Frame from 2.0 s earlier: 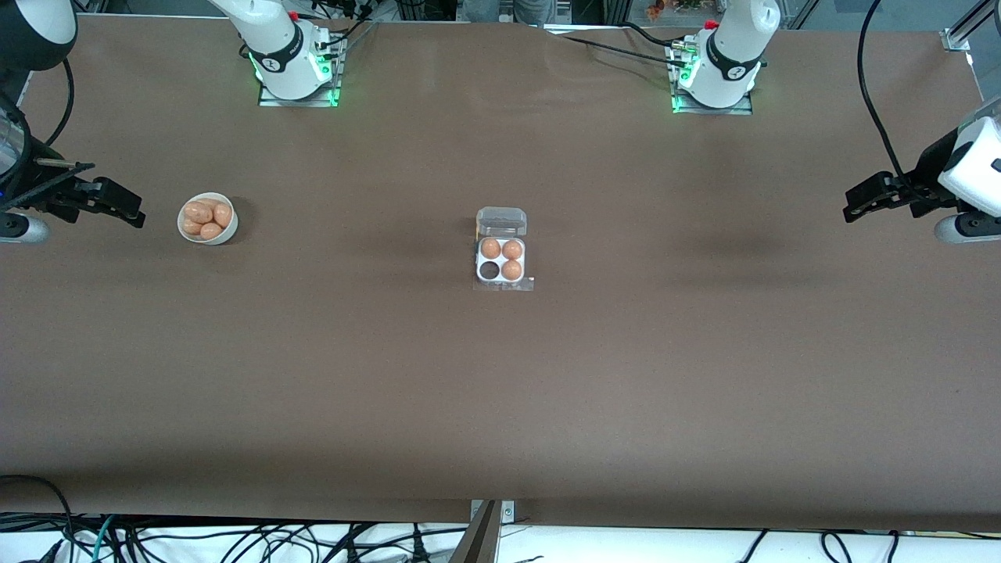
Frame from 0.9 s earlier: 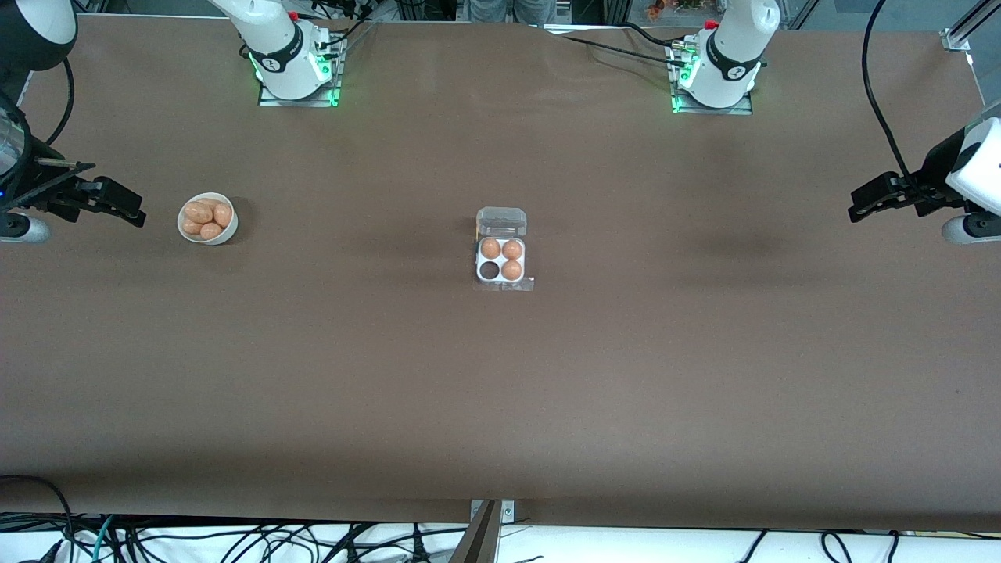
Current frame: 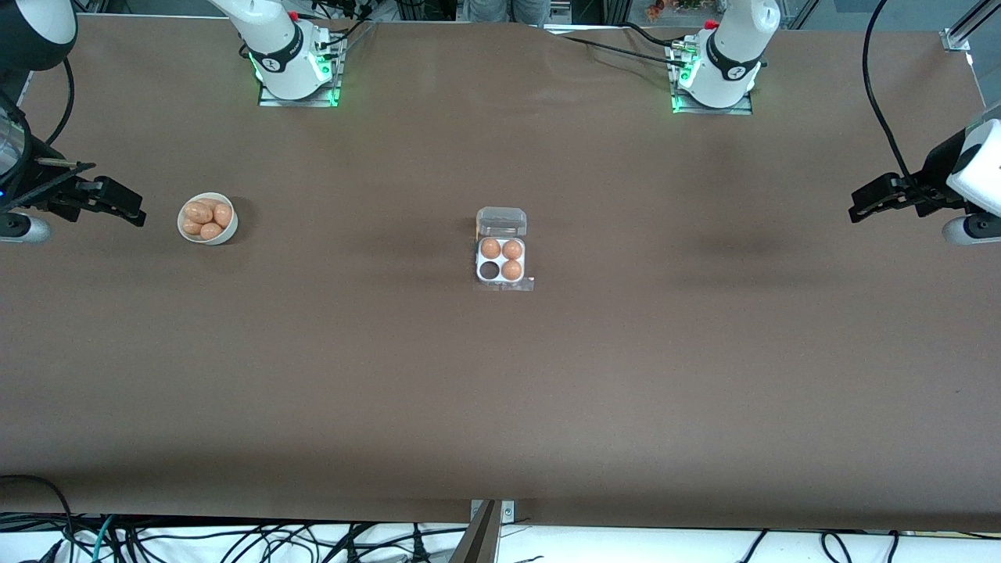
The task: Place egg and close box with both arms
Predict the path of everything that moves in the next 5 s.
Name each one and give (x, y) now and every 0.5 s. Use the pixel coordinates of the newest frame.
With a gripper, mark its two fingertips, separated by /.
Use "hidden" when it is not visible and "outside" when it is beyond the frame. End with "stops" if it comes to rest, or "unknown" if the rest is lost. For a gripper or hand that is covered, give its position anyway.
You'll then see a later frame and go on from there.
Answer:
robot's right gripper: (80, 216)/(140, 221) (80, 215)/(140, 220) (87, 214)/(147, 219) (130, 214)/(183, 218) (128, 215)/(174, 213) (153, 206)/(195, 205) (169, 214)/(209, 213) (173, 211)/(212, 211) (180, 210)/(214, 209) (188, 208)/(212, 207) (191, 208)/(210, 207)

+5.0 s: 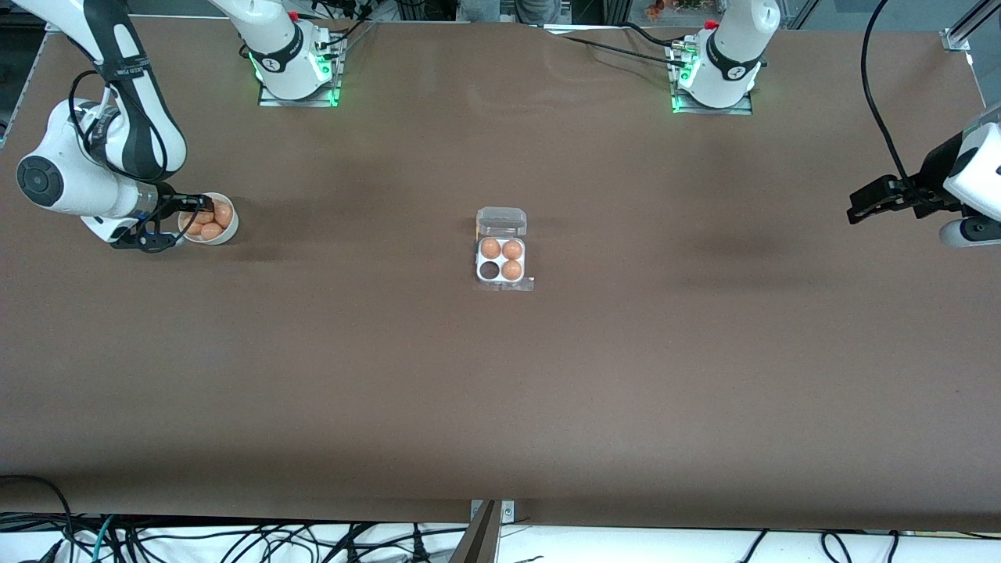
brown egg: (199, 211) (200, 210) (196, 207) (237, 226) hidden hidden (488, 269) stops
robot's right gripper: (191, 208)/(210, 207) (190, 206)/(209, 205) (181, 211)/(201, 209) (215, 220)/(237, 220) (316, 238)/(338, 241) (408, 250)/(429, 255) (460, 256)/(480, 263) (482, 262)/(500, 271) (488, 259)/(505, 268) (485, 250)/(502, 259) (477, 250)/(500, 263)

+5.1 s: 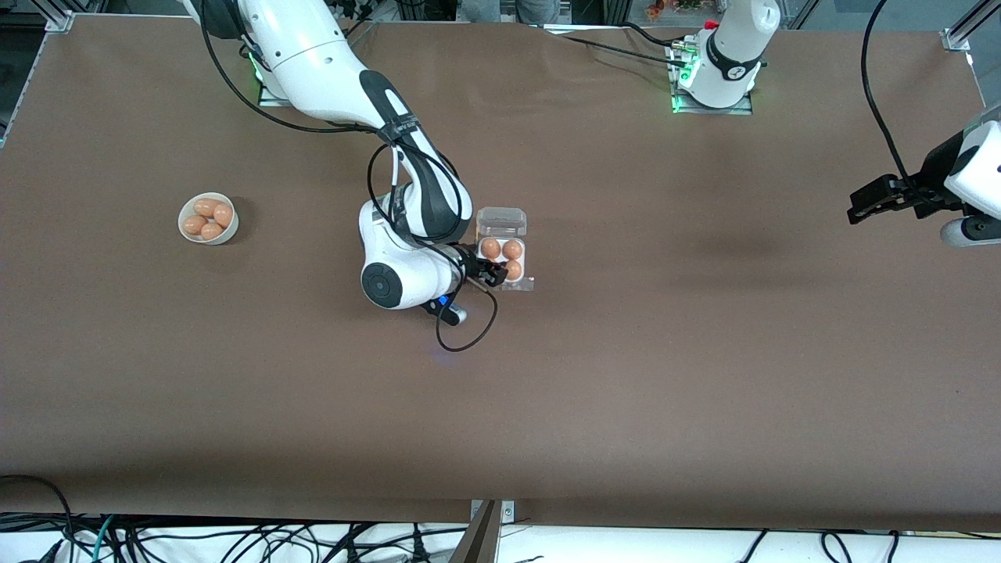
robot's left gripper: (853, 218)/(915, 212) (827, 215)/(887, 213) (726, 209)/(762, 210) (638, 192)/(645, 192) (566, 185)/(571, 184) (528, 174)/(530, 174) (504, 169)/(506, 169) (496, 180)/(497, 180) (495, 201)/(496, 201) (498, 213)/(499, 213) (501, 239)/(502, 238)
robot's right gripper: (474, 250)/(502, 265) (444, 273)/(478, 295) (359, 296)/(395, 318) (246, 305)/(293, 318) (149, 263)/(202, 275) (67, 210)/(125, 221) (61, 193)/(119, 202) (70, 200)/(128, 208) stops

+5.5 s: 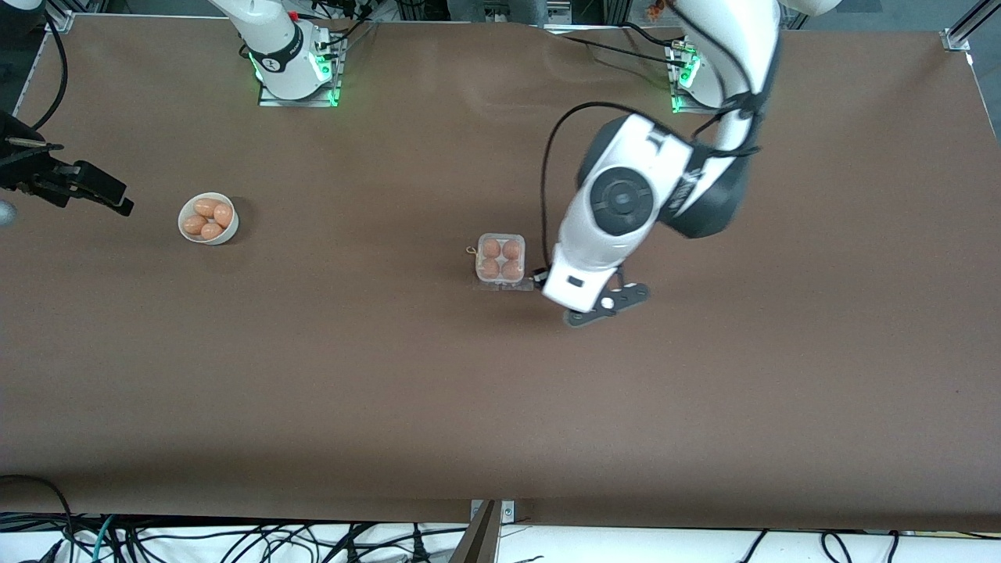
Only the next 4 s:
robot's left gripper: (550, 282)/(572, 274) (683, 291)/(724, 281) (740, 302)/(793, 289) (834, 289)/(903, 283) (866, 254)/(935, 252) (858, 235)/(922, 234) (868, 220)/(931, 218) (873, 215)/(936, 213) (870, 212)/(933, 210)

